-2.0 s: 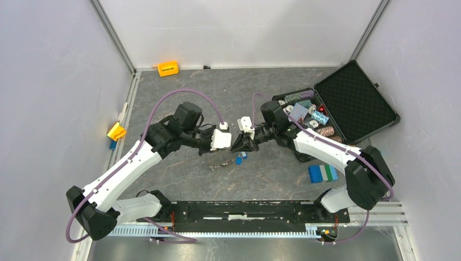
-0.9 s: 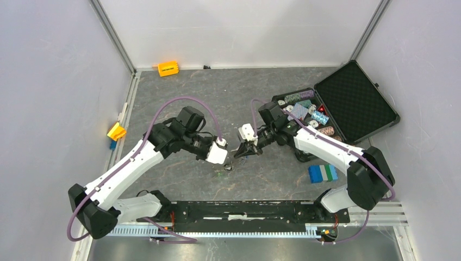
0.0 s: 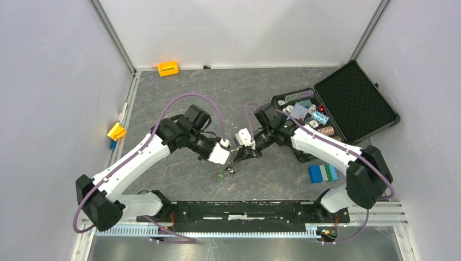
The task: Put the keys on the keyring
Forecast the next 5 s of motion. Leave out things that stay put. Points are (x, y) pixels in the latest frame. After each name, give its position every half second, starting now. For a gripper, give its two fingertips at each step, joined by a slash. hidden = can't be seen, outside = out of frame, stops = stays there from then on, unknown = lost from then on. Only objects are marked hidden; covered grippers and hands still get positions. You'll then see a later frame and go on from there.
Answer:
keyring with green and black tags: (227, 169) (226, 169) (225, 169) (222, 170) (224, 166) (223, 164) (223, 162) (226, 159) stops
blue-headed key: hidden hidden hidden hidden (234, 152) (230, 150) (227, 147) (227, 143) stops
robot's left gripper: (228, 160)/(228, 160) (226, 160)/(226, 160) (224, 159)/(224, 159) (222, 155)/(222, 155) (221, 144)/(221, 144) (221, 141)/(221, 141) (221, 141)/(221, 141) stops
robot's right gripper: (234, 161)/(234, 161) (233, 161)/(233, 161) (232, 161)/(232, 161) (230, 161)/(225, 151) (229, 149)/(226, 139) (226, 143)/(225, 136) (224, 142)/(223, 137) (227, 146)/(226, 140) (227, 145)/(226, 139) (226, 142)/(226, 137) (226, 139)/(226, 139)

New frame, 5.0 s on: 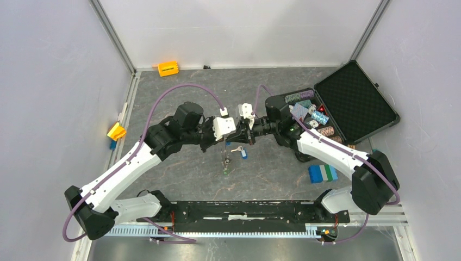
robot's left gripper: (224, 140)/(224, 140) (226, 141)/(226, 141) (227, 140)/(227, 140) (227, 140)/(227, 140) (226, 136)/(227, 141) (219, 134)/(221, 143) (230, 137)/(230, 144) (232, 140)/(232, 140) (228, 143)/(228, 143) (218, 152)/(218, 152) (220, 142)/(220, 142)
robot's right gripper: (226, 139)/(226, 139) (227, 141)/(227, 137) (228, 140)/(228, 137) (228, 139)/(228, 139) (229, 138)/(229, 138) (232, 138)/(232, 138) (233, 137)/(233, 137) (232, 137)/(232, 137) (236, 142)/(235, 133) (237, 146)/(237, 137) (229, 146)/(228, 138)

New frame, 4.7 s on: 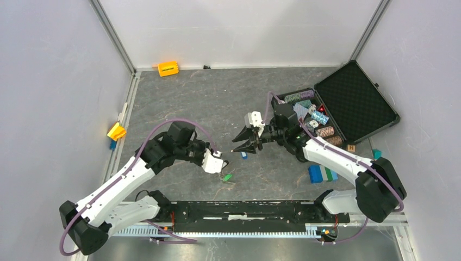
keyring with green and black tags: (224, 171) (228, 157) (223, 166) (227, 161) (231, 159) (232, 160) (236, 160) (231, 159) (233, 161) (229, 166) (224, 171)
robot's left gripper: (217, 152)/(217, 152) (223, 139)/(223, 139) (224, 145)/(224, 145) (226, 143)/(226, 143) (221, 136)/(223, 144) (228, 139)/(229, 146) (232, 140)/(232, 143) (232, 142)/(232, 142) (227, 142)/(227, 142) (223, 150)/(223, 150) (217, 159)/(217, 159)
robot's right gripper: (234, 149)/(232, 141) (228, 146)/(228, 137) (228, 144)/(227, 138) (226, 142)/(226, 140) (230, 143)/(230, 143) (232, 139)/(232, 139) (232, 139)/(232, 139) (232, 139)/(232, 139) (235, 144)/(234, 136) (234, 149)/(233, 141) (234, 149)/(233, 142)

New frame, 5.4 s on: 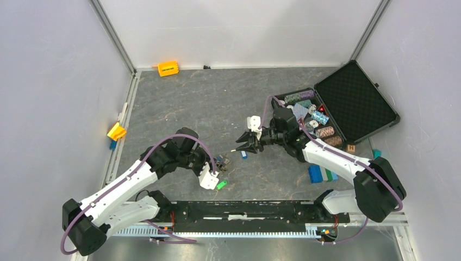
silver key with blue tag: (241, 152) (241, 152) (241, 152) (241, 152) (241, 152) (241, 152) (241, 152) (241, 151) (242, 142) (240, 143) (233, 154)
robot's right gripper: (236, 148)/(236, 142) (241, 145)/(241, 139) (241, 145)/(240, 140) (247, 152)/(245, 148) (246, 149)/(245, 145) (245, 148)/(244, 144) (245, 149)/(244, 146) (244, 148)/(244, 147) (243, 145)/(243, 145) (240, 138)/(240, 138) (232, 151)/(232, 151)

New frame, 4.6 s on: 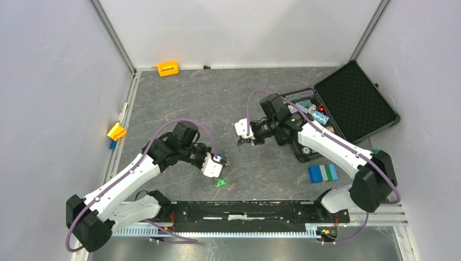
blue-headed key: (220, 156) (225, 162) (226, 165) stops
silver key with blue tag: (239, 144) (230, 157) (228, 162) stops
robot's right gripper: (238, 142)/(238, 142) (231, 154)/(231, 154) (228, 158)/(228, 158) (228, 162)/(228, 162) (227, 163)/(227, 163) (226, 165)/(226, 165) (226, 167)/(226, 167) (226, 169)/(226, 169) (227, 166)/(227, 166) stops

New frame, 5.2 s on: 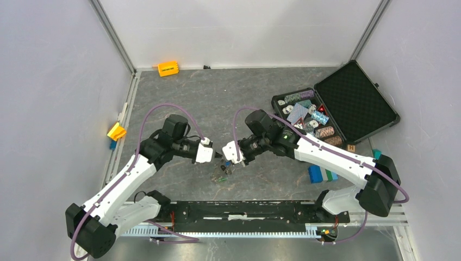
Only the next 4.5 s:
keyring with green and black tags: (222, 171) (226, 170) (229, 167) (226, 169) (229, 166) stops
blue-headed key: (228, 164) (228, 161) (230, 158) (229, 155) (231, 154) (227, 152) (228, 150) stops
silver key with blue tag: (228, 163) (229, 159) (231, 156) (231, 153) (232, 151) (230, 149) stops
robot's left gripper: (222, 156)/(222, 156) (224, 155)/(224, 155) (226, 152)/(226, 152) (226, 151)/(226, 151) (228, 149)/(228, 149) (229, 149)/(229, 149) (229, 145)/(229, 150) (228, 145)/(228, 147) stops
robot's right gripper: (226, 161)/(226, 161) (228, 158)/(227, 157) (234, 156)/(231, 147) (231, 155)/(229, 147) (228, 150)/(228, 149) (229, 146)/(229, 146) stops

